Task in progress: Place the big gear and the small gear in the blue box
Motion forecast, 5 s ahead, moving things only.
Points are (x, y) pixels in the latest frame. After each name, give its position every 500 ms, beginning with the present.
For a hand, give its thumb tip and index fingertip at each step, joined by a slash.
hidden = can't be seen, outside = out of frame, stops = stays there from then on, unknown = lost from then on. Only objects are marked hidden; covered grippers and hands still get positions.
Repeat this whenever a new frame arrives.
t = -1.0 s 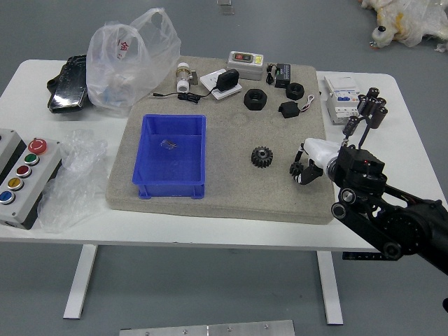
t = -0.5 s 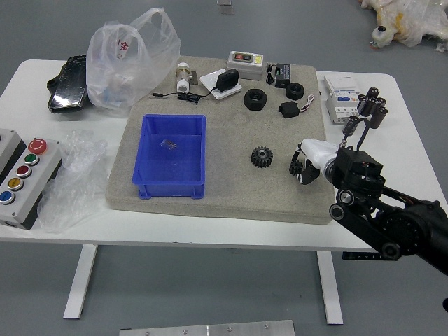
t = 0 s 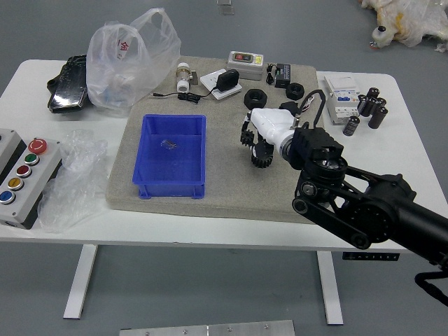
small black gear: (247, 138) (187, 143) (182, 155) (192, 183) stops
big black gear: (262, 157) hidden hidden hidden (262, 157) (262, 157) (257, 150) (233, 135) (178, 140) (175, 162) (163, 176)
white and black robot hand: (252, 148)/(244, 132) (195, 153)/(182, 137) (189, 157)/(177, 135) (217, 162)/(211, 124) (256, 164)/(256, 131) (262, 170)/(263, 143) (257, 162)/(256, 140) (237, 150)/(229, 125) (184, 157)/(173, 127) (185, 173)/(171, 144) (187, 169)/(175, 132)

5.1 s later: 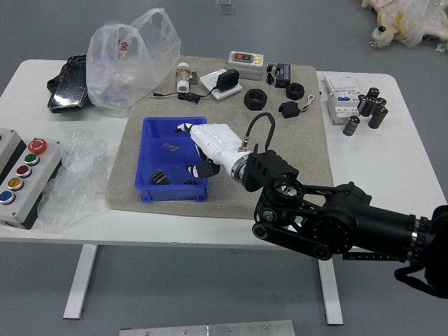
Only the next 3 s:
white and black robot hand: (188, 168)/(176, 129) (183, 139)/(187, 88) (190, 102)/(186, 84) (238, 62)/(199, 76) (311, 41)/(280, 56) (354, 71)/(350, 80) (368, 90)/(377, 89)

